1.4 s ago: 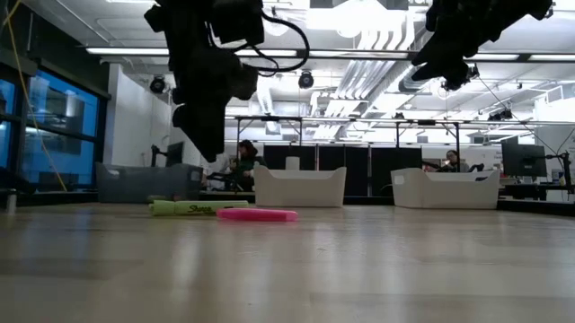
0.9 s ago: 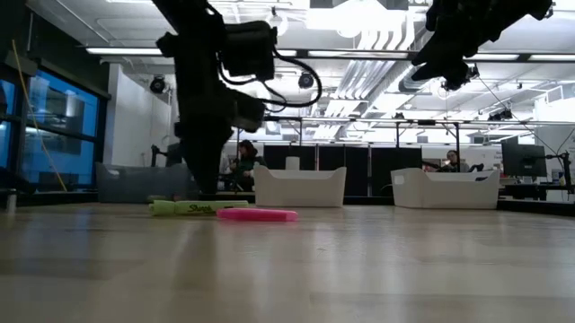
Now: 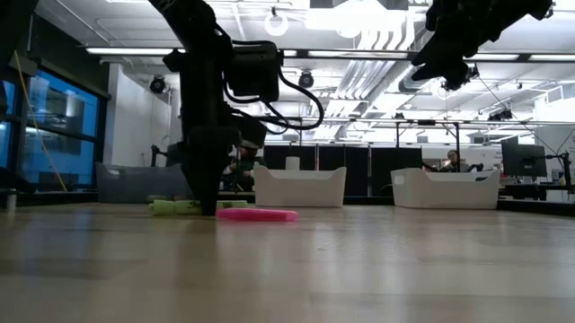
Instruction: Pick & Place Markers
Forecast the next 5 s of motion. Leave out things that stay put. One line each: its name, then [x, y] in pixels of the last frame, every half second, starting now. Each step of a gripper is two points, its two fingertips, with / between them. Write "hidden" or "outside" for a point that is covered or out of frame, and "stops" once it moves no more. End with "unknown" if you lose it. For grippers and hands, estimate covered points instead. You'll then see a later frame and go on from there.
green highlighter: [199, 208] [230, 185] [261, 161] [289, 137] [307, 118] [305, 114] [295, 126] [296, 142] [293, 153] [292, 155] [294, 161]
robot's left gripper: [201, 214]/[203, 215] [204, 209]/[205, 210] [252, 170]/[254, 169] [289, 137]/[293, 135] [314, 118]/[319, 115] [311, 113]/[315, 110] [297, 127]/[301, 126] [299, 143]/[302, 143] [295, 158]/[296, 158] [295, 158]/[296, 158] [299, 162]/[301, 163]

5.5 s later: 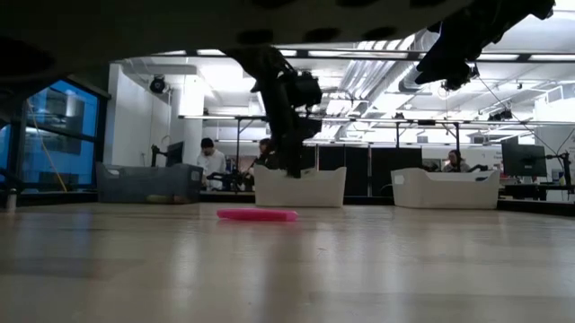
robot's left gripper: [292, 181]/[294, 181] [295, 180]/[298, 180] [293, 179]/[298, 180] [299, 160]/[305, 160] [299, 137]/[305, 134] [303, 130]/[307, 125] [308, 100]/[312, 92] [273, 94]/[278, 84] [222, 110]/[224, 102] [172, 134]/[174, 125] [162, 143]/[162, 135]
robot's right gripper: [416, 70]/[414, 80] [416, 70]/[414, 80] [416, 69]/[415, 80] [416, 69]/[415, 80] [417, 70]/[417, 81] [419, 71]/[418, 83] [430, 78]/[429, 90] [429, 66]/[425, 80] [382, 88]/[377, 102] [314, 117]/[311, 127] [278, 190]/[274, 193]

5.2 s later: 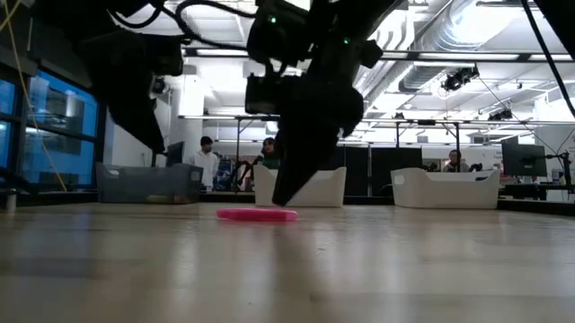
pink highlighter: [257, 214] [257, 214] [257, 214] [263, 210] [272, 203] [277, 156] [279, 83] [287, 4] hidden hidden hidden
robot's left gripper: [163, 143]/[163, 135] [163, 142]/[163, 135] [162, 143]/[161, 136] [161, 144]/[160, 136] [160, 144]/[160, 136] [168, 139]/[169, 131] [205, 113]/[208, 101] [254, 31]/[260, 15] outside outside outside
robot's right gripper: [277, 201]/[274, 202] [277, 207]/[274, 206] [277, 229]/[275, 227] [274, 231]/[274, 230] [278, 219]/[278, 219] [305, 181]/[305, 181] [293, 95]/[293, 95] [290, 11]/[290, 11] outside outside outside

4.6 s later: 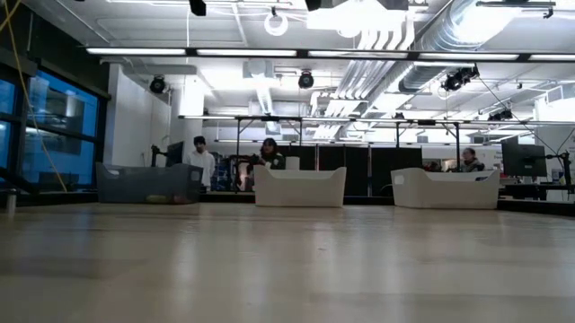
pink highlighter: hidden hidden hidden hidden hidden [246, 27] [237, 68] [211, 100] [185, 132] [173, 155] [167, 175]
robot's left gripper: outside outside outside outside outside [254, 21]/[257, 16] [245, 68]/[248, 65] [217, 111]/[221, 109] [184, 130]/[189, 129] [174, 160]/[179, 160] [171, 175]/[178, 174]
robot's right gripper: outside outside outside outside outside [359, 24]/[360, 30] [374, 43]/[374, 48] [389, 67]/[391, 73] [384, 62]/[386, 68] stops

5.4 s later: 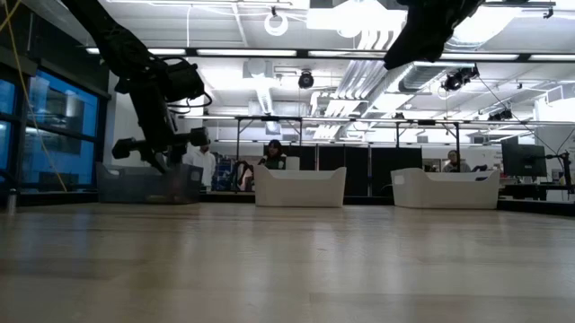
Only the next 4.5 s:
robot's left gripper: [170, 175]/[178, 174] [167, 175]/[178, 174] [212, 142]/[221, 138] [241, 105]/[247, 94] [198, 89]/[201, 76] [180, 73]/[182, 59] [176, 71]/[177, 57] [184, 88]/[187, 76] [183, 90]/[187, 80] [180, 112]/[186, 104]
robot's right gripper: [384, 62]/[384, 67] [388, 65]/[388, 70] [414, 59]/[414, 64] [429, 76]/[428, 86] [442, 63]/[441, 72] [450, 58]/[449, 68] [440, 50]/[438, 60] [434, 72]/[433, 82] [433, 86]/[432, 93] [433, 87]/[432, 94]

